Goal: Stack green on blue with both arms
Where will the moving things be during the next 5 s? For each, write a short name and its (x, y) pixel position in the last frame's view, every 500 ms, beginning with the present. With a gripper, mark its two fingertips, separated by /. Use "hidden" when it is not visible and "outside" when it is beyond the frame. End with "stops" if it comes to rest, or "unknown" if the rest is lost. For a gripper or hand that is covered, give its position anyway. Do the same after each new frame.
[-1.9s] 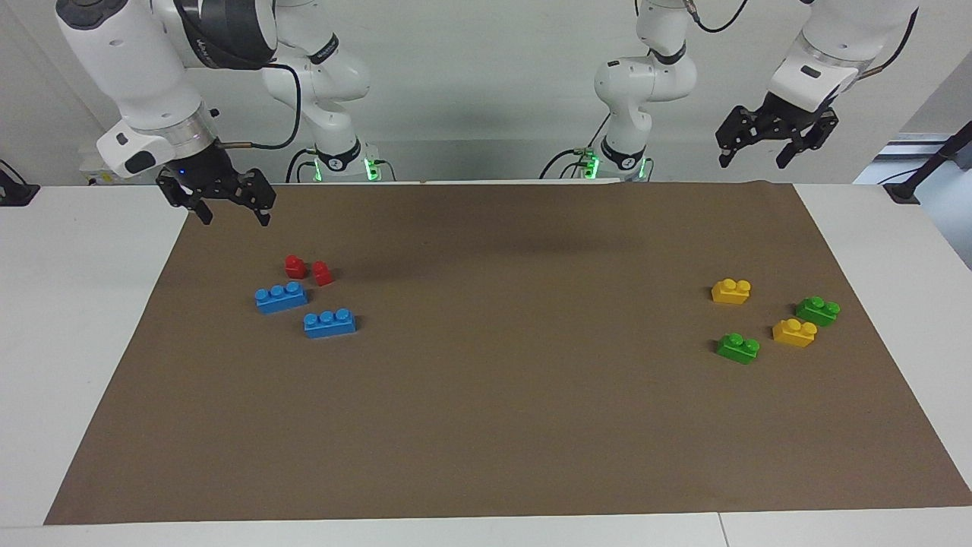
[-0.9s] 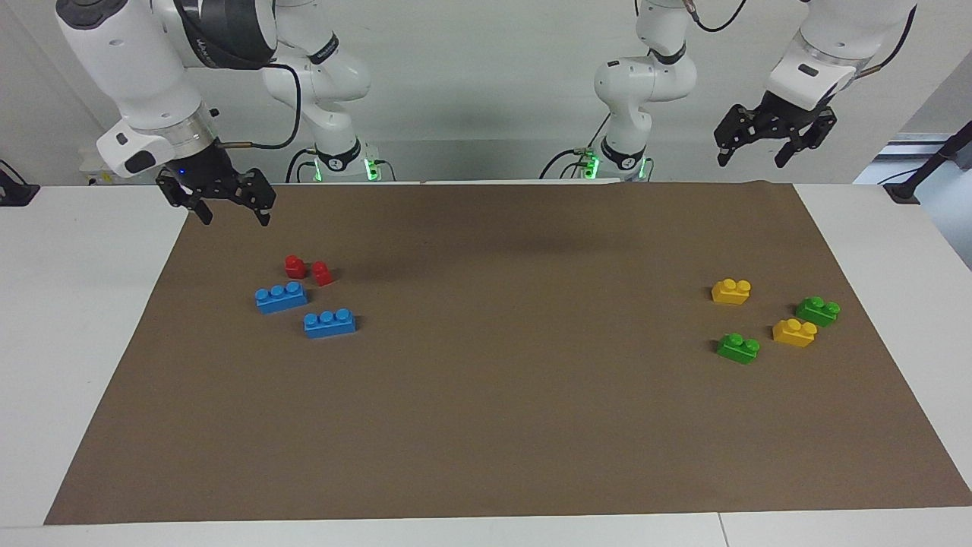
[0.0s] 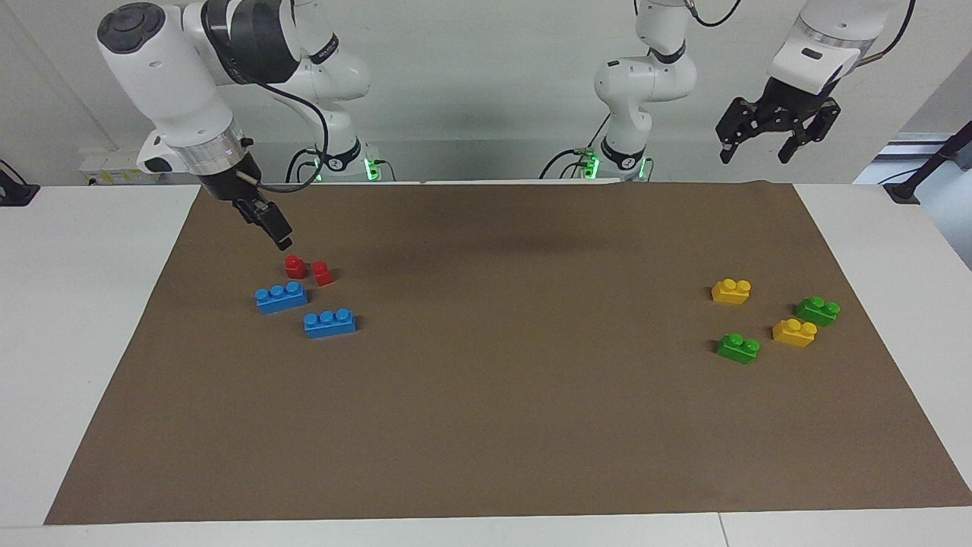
long blue brick: (330, 322) (330, 322) (330, 322) (330, 322) (330, 322) (330, 322) (330, 322) (330, 322) (330, 316) (406, 276) (471, 261)
robot's left gripper: (729, 159)/(783, 158) (732, 134)/(786, 132) (725, 135)/(778, 132) (733, 141)/(780, 132) (736, 168)/(767, 148) (757, 214)/(771, 185) (762, 275)/(768, 243) (761, 310)/(768, 276) (756, 338)/(762, 303) (767, 357)/(766, 321) (761, 367)/(759, 331)
robot's right gripper: (252, 221)/(284, 245) (284, 249)/(292, 284) (288, 269)/(285, 307) (299, 287)/(294, 324) (307, 297)/(305, 334) (312, 300)/(313, 336) (314, 304)/(314, 338) (318, 309)/(318, 337) (319, 318)/(319, 331) (363, 286)/(364, 300) (462, 259)/(464, 273)

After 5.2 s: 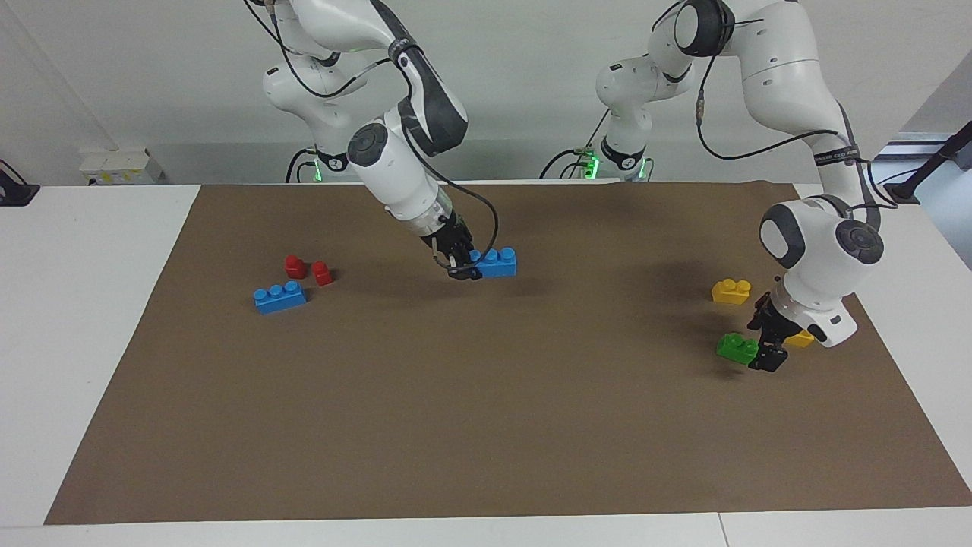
long blue brick: (494, 263) (496, 270) (500, 280) (502, 281) stops
green brick: (738, 348) (737, 348) (735, 347) (725, 327) (648, 300) (562, 280) (525, 268) (517, 262) stops
robot's left gripper: (758, 366)/(755, 330) (752, 366)/(749, 333) (749, 359)/(748, 346) (747, 343)/(745, 330) (656, 311)/(653, 297) (571, 292)/(568, 279) (538, 275)/(534, 264) (531, 269)/(526, 258) stops
robot's right gripper: (477, 265)/(478, 278) (481, 273)/(481, 284) (487, 281)/(487, 293) (490, 284)/(490, 296) (497, 283)/(497, 293) stops

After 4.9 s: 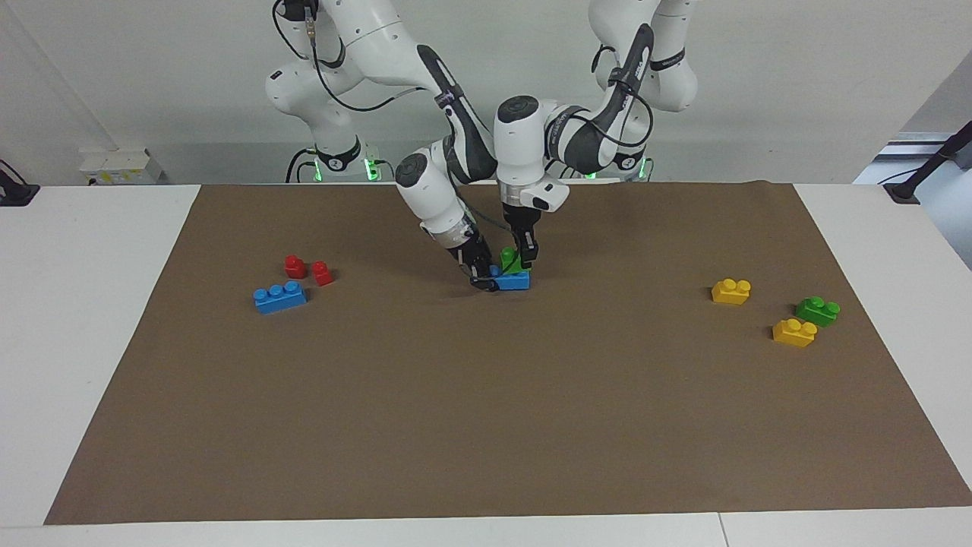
robot's left gripper: (526, 269)/(522, 259) (526, 275)/(522, 266) (550, 291)/(540, 268) (585, 294)/(570, 267) (644, 302)/(629, 271) (708, 302)/(707, 268) (745, 281)/(769, 255) (742, 254)/(781, 236) (744, 239)/(788, 225) (743, 230)/(788, 216) (729, 210)/(777, 198)
robot's right gripper: (496, 279)/(497, 290) (496, 280)/(496, 290) (488, 281)/(488, 296) (463, 280)/(462, 307) (398, 278)/(408, 309) (340, 266)/(365, 290) (290, 255)/(331, 263) (260, 239)/(309, 238) (245, 230)/(298, 227) (236, 232)/(289, 230) (225, 224)/(281, 219)

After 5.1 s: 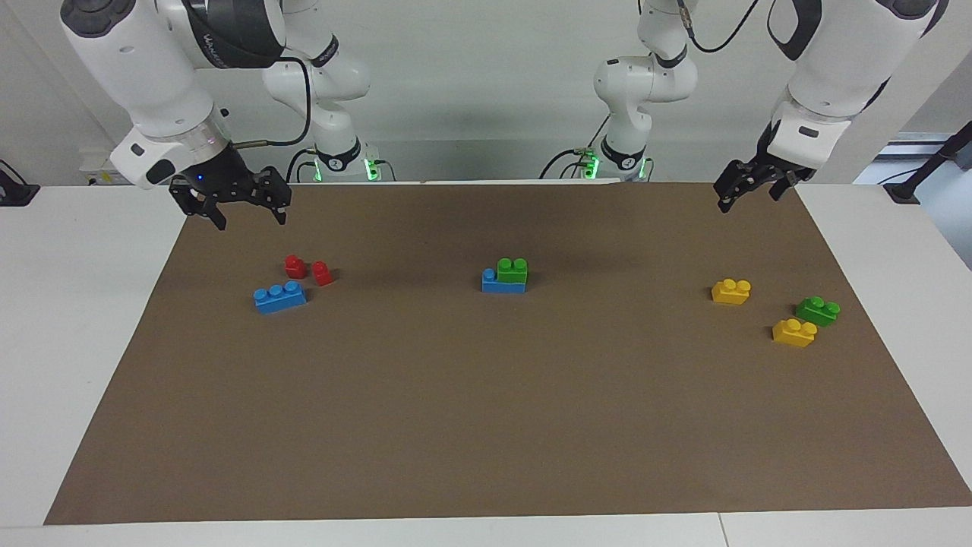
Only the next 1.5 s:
robot's left gripper: (727, 207)/(775, 196) (744, 198)/(790, 185) (740, 177)/(787, 165) (739, 189)/(786, 179)
robot's right gripper: (225, 225)/(281, 220) (210, 221)/(266, 217) (193, 212)/(247, 211) (190, 212)/(245, 212)

